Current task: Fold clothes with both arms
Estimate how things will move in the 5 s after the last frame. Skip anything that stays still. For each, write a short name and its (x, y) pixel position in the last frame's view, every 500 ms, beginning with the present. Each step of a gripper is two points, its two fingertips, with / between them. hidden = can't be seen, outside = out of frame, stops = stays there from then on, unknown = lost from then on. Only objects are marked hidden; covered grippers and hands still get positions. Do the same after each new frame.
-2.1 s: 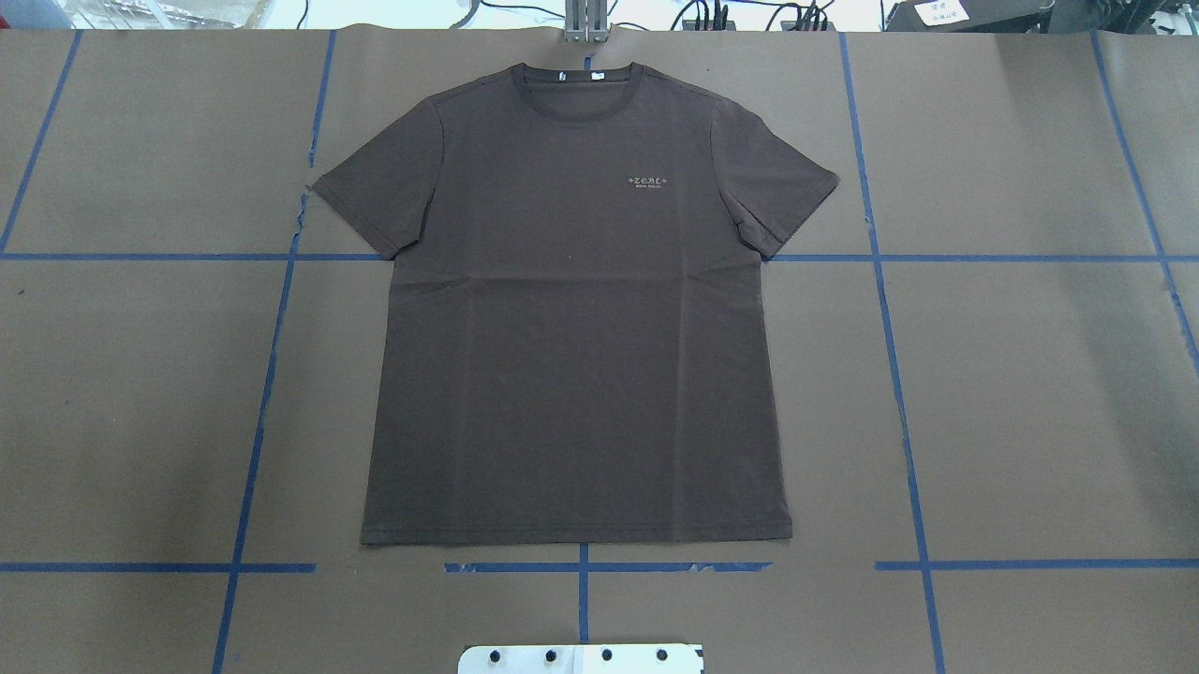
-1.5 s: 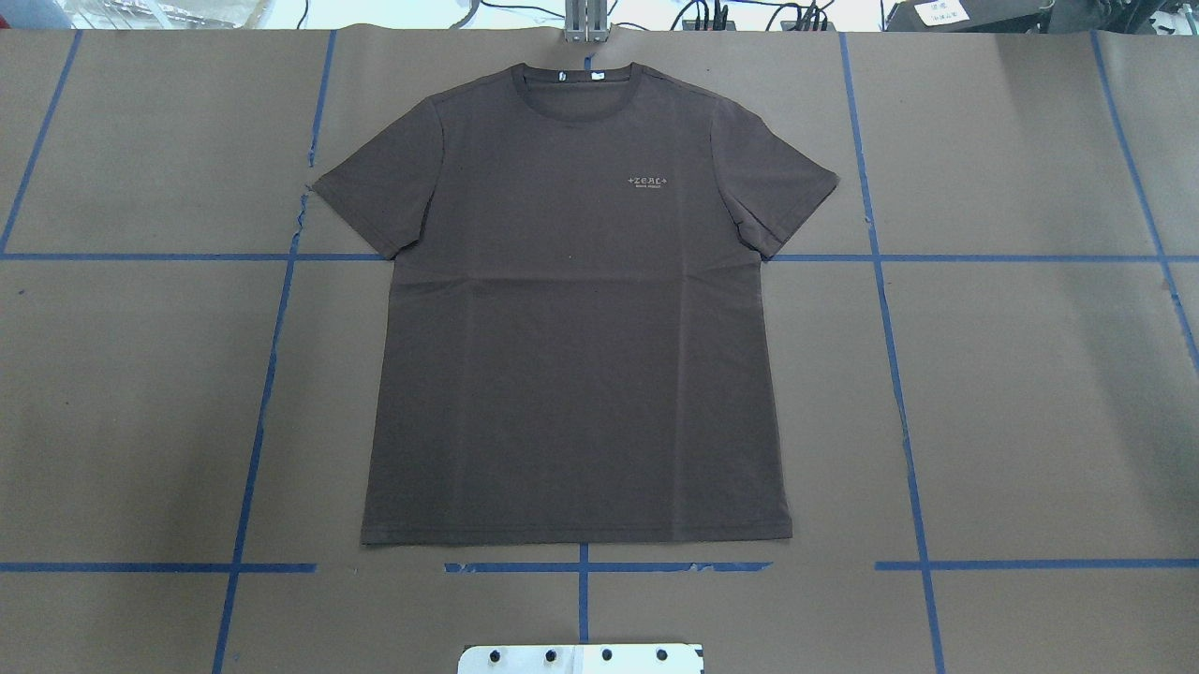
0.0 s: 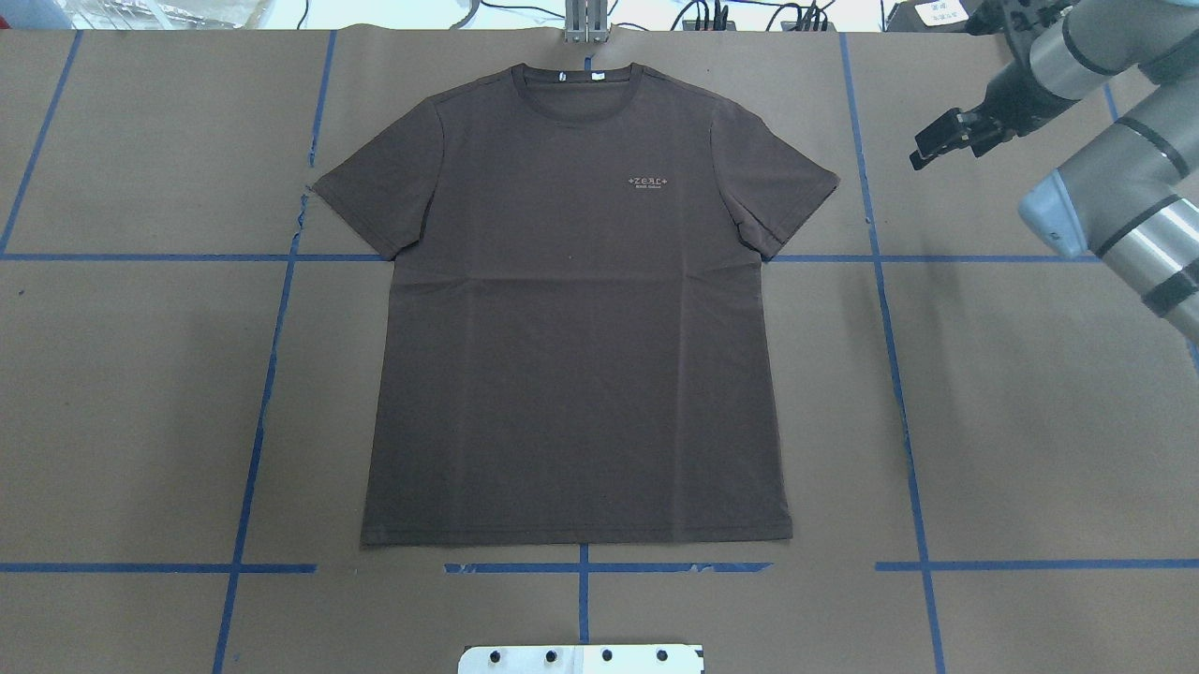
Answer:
robot's left gripper: outside outside outside outside outside outside outside outside outside (94, 111)/(158, 120) (265, 133)/(325, 133)
robot's right gripper: (914, 164)/(970, 152) (828, 165)/(887, 162) (809, 177)/(866, 176) (809, 186)/(861, 185) (821, 189)/(843, 188) (815, 175)/(816, 174) (740, 123)/(741, 123) (659, 149)/(672, 146) (632, 165)/(684, 158) (691, 146)/(753, 147) (770, 150)/(831, 147)

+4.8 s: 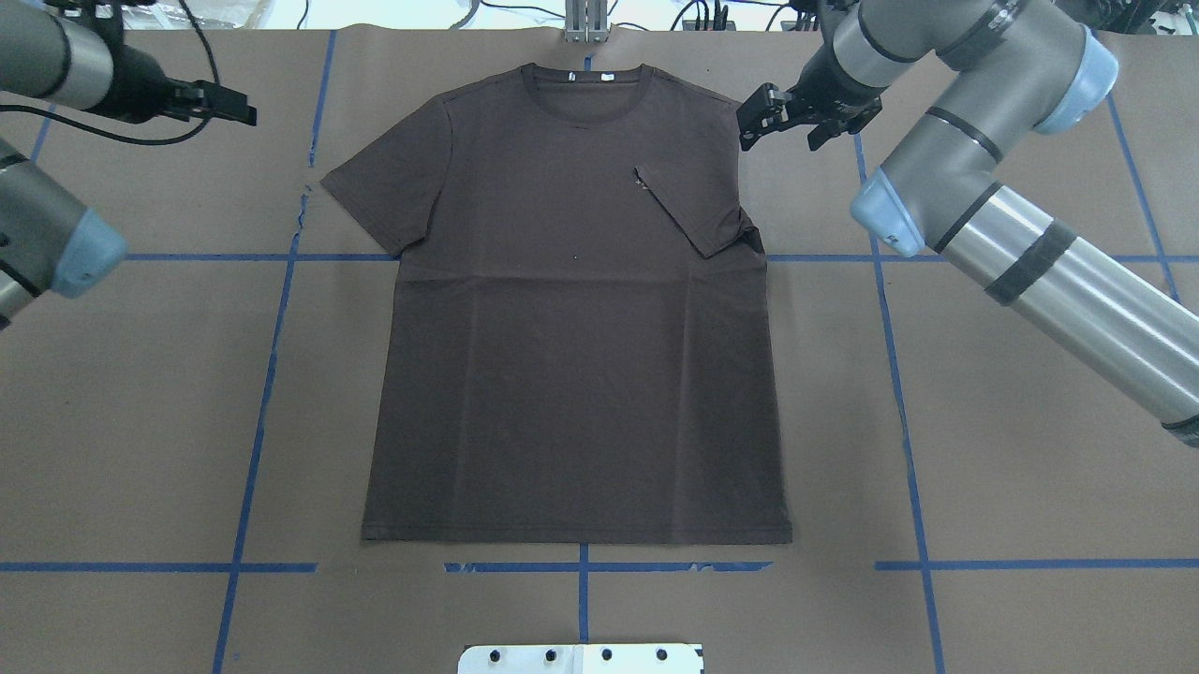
robot's left gripper: (219, 118)/(281, 121) (293, 161)/(352, 157) (305, 180)/(364, 175) (314, 180)/(367, 177) (329, 178)/(361, 176) (358, 167)/(359, 167) (459, 128)/(461, 127) (513, 156)/(515, 155) (508, 159)/(536, 152) (483, 187)/(544, 175) (406, 223)/(474, 220)
robot's right gripper: (756, 146)/(818, 145) (762, 162)/(823, 158) (756, 169)/(817, 163) (756, 169)/(818, 164) (757, 170)/(818, 165) (760, 172)/(821, 166) (762, 174)/(823, 169) (763, 177)/(824, 171) (766, 180)/(827, 174) (753, 229)/(815, 227) (760, 351)/(826, 361)

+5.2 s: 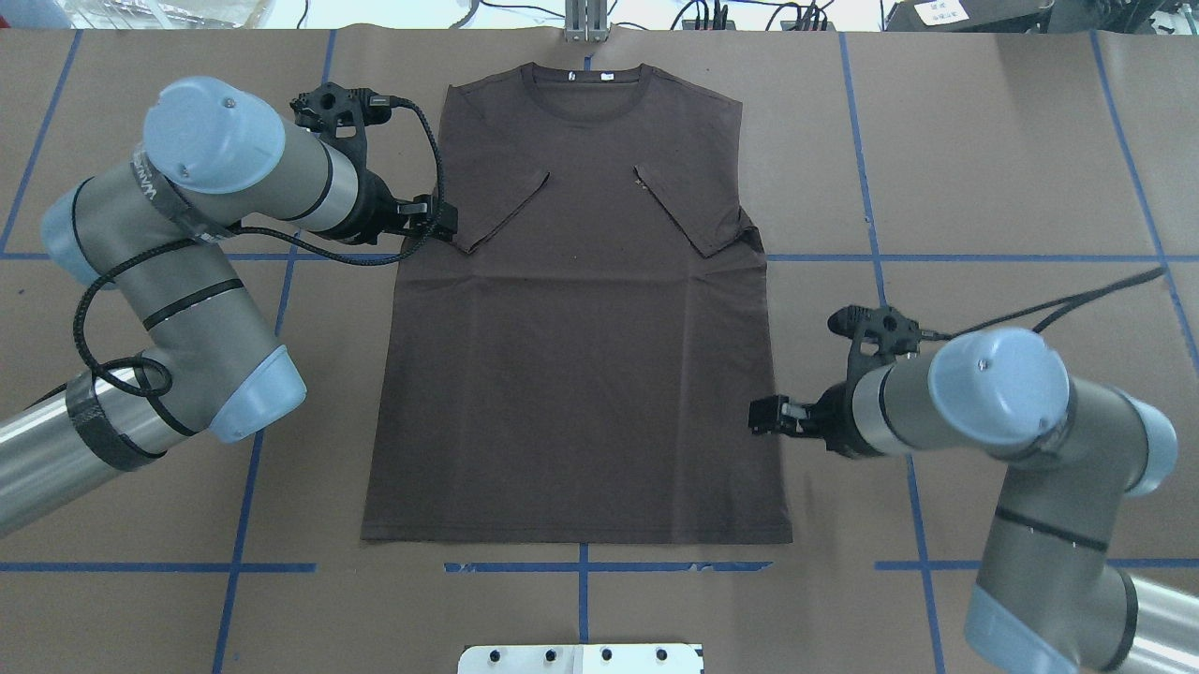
robot's left gripper: (380, 236)/(449, 233) (367, 248)/(436, 246) (367, 248)/(436, 246) (364, 250)/(432, 248) (364, 249)/(433, 247) (348, 269)/(416, 261) (339, 416)/(409, 391) (357, 518)/(424, 490) (355, 536)/(416, 511) (360, 533)/(409, 514) (379, 526)/(394, 520)
robot's right gripper: (757, 421)/(825, 435) (743, 524)/(812, 538) (747, 530)/(812, 543) (756, 531)/(801, 540) (776, 534)/(778, 535) (776, 530)/(777, 530) (779, 507)/(780, 507) (779, 499)/(780, 499) stops

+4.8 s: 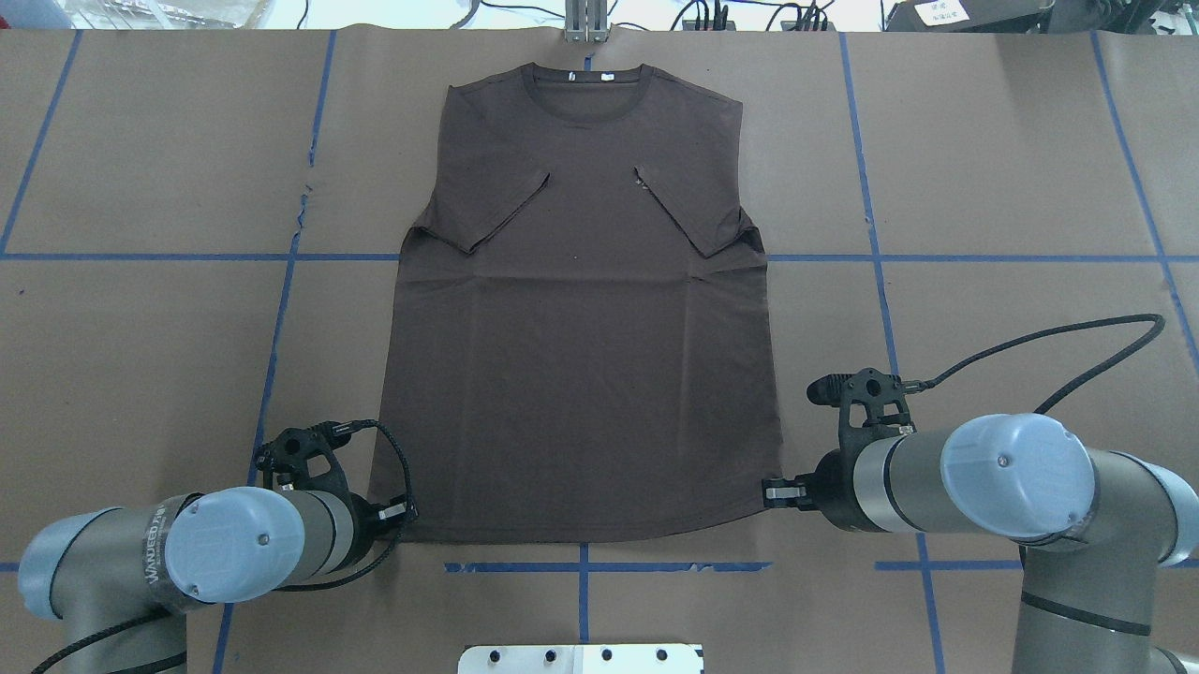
dark brown T-shirt: (581, 315) (581, 315) (582, 332) (583, 362) (578, 425) (569, 454) (561, 387) (563, 342) (568, 321) (563, 310) (563, 304)
robot's left gripper: (367, 530)/(404, 515) (386, 524)/(387, 524) (404, 523)/(406, 523) (450, 546)/(451, 546) (436, 603)/(437, 603) (326, 603)/(328, 604) (347, 501)/(349, 502) (354, 375)/(355, 375) (371, 296)/(372, 296) (352, 242)/(353, 241) (362, 219)/(364, 219)
robot's right gripper: (775, 496)/(777, 495) (776, 495)/(778, 495) (779, 496)/(780, 496) (778, 505)/(779, 505) (798, 552)/(799, 552) (838, 567)/(839, 567) (791, 446)/(793, 445) (764, 279)/(765, 279) (751, 204)/(752, 205) (746, 182)/(747, 182) (726, 159)/(727, 159)

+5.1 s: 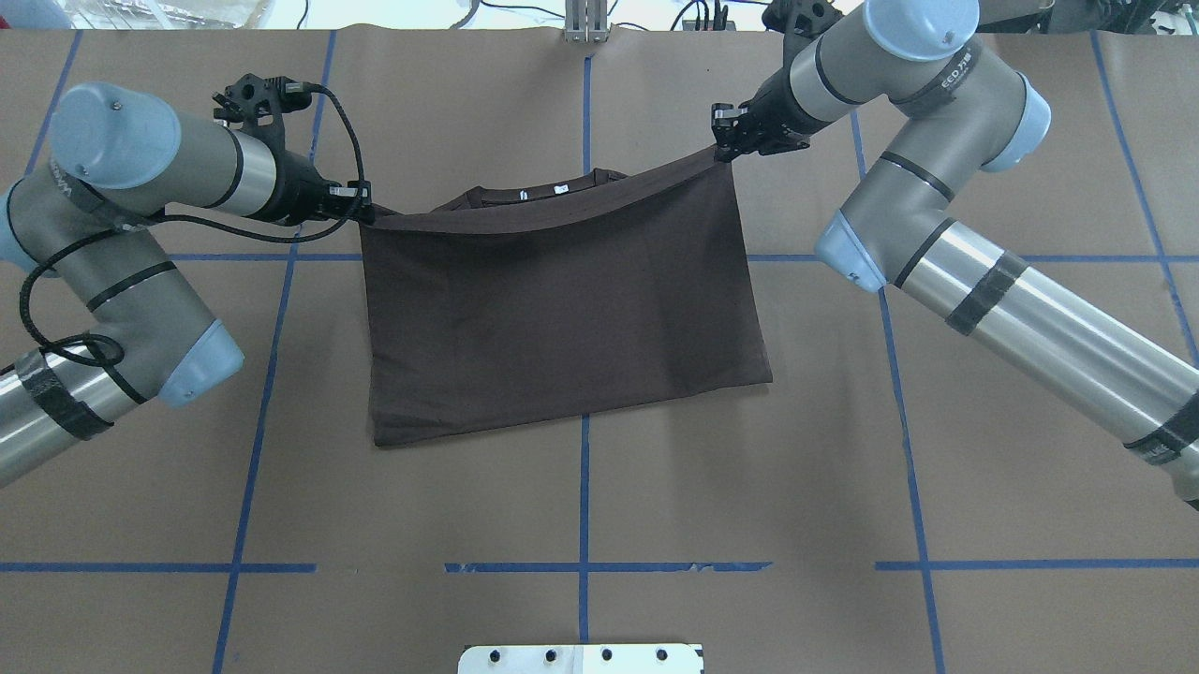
dark brown T-shirt: (564, 303) (564, 303) (564, 305) (564, 307) (564, 309) (564, 309) (564, 309) (570, 314) (624, 370) (674, 451) (680, 464)
robot's left gripper: (367, 216)/(369, 216) (373, 214)/(375, 214) (362, 209)/(398, 206) (321, 182)/(385, 172) (311, 174)/(377, 163) (313, 172)/(378, 160) (314, 173)/(379, 161) (316, 173)/(381, 163) (318, 172)/(384, 161) (320, 171)/(386, 160) (353, 251)/(417, 229)
robot's right gripper: (722, 156)/(723, 156) (715, 155)/(716, 155) (700, 155)/(738, 162) (721, 209)/(781, 223) (731, 300)/(791, 315) (720, 334)/(780, 347) (721, 350)/(760, 357) (745, 368)/(747, 368) (791, 488)/(793, 488) (824, 632)/(831, 630) (795, 498)/(849, 495)

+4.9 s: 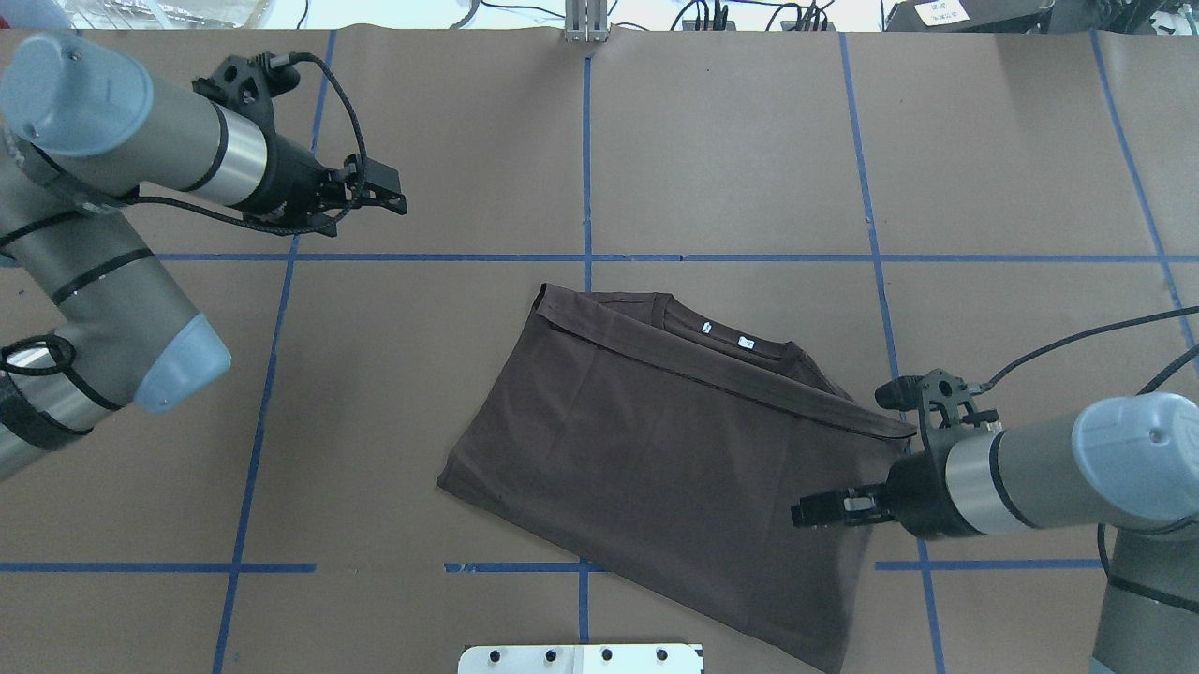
dark brown T-shirt: (680, 464) (680, 464) (680, 464) (680, 464) (682, 464) (646, 443) (615, 400) (587, 351) (567, 317) stops
robot's left gripper: (342, 232)/(406, 212) (426, 415)/(486, 373) (424, 489)/(482, 444) (433, 490)/(481, 454) (458, 471)/(460, 469) (432, 402)/(433, 401) (419, 255)/(421, 254) (478, 162)/(480, 161) (487, 139)/(490, 138) (461, 137)/(511, 116) (412, 178)/(475, 156)
robot's right gripper: (796, 518)/(847, 514) (799, 379)/(862, 386) (793, 356)/(855, 365) (793, 352)/(856, 361) (793, 351)/(856, 361) (795, 350)/(858, 361) (796, 349)/(858, 360) (796, 349)/(859, 360) (795, 351)/(857, 362) (789, 349)/(854, 361) (714, 358)/(789, 368)

